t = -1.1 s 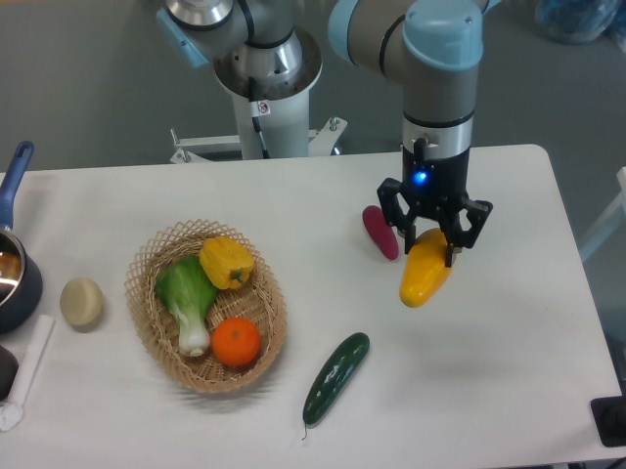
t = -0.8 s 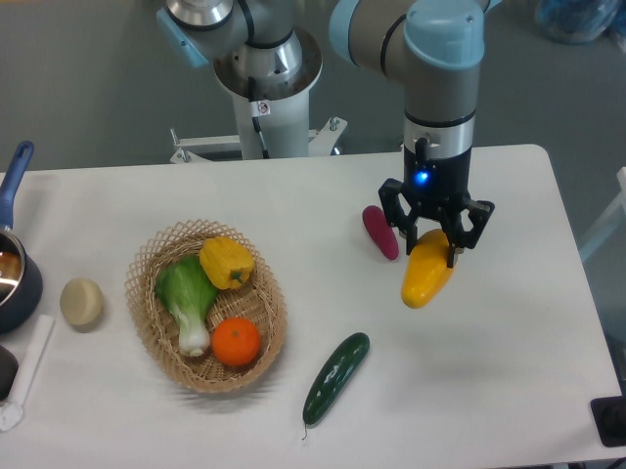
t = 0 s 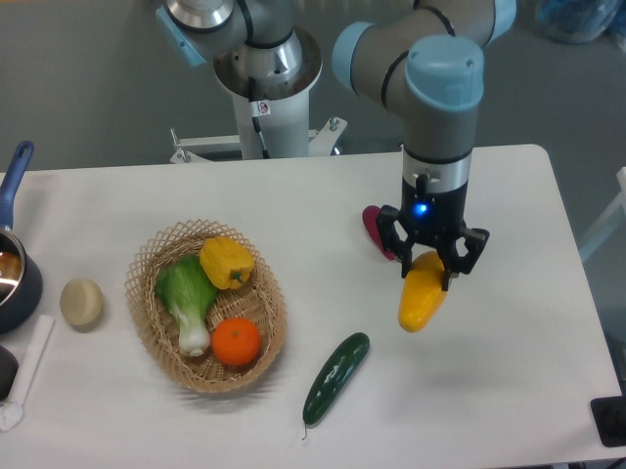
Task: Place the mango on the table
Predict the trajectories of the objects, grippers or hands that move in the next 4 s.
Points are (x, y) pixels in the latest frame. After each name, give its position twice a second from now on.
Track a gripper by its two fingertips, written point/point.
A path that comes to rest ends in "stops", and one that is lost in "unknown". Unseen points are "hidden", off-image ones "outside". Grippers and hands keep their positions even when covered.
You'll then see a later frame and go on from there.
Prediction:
yellow mango: (423, 291) (418, 320) (417, 339) (419, 348) (422, 352) (426, 351) stops
gripper: (432, 286)/(415, 281) (427, 316)/(411, 311) (427, 332)/(411, 327) (428, 339)/(412, 335) (436, 343)/(415, 338) (444, 345)/(410, 337) (464, 346)/(408, 333) (517, 350)/(450, 340) (591, 264)/(517, 253)

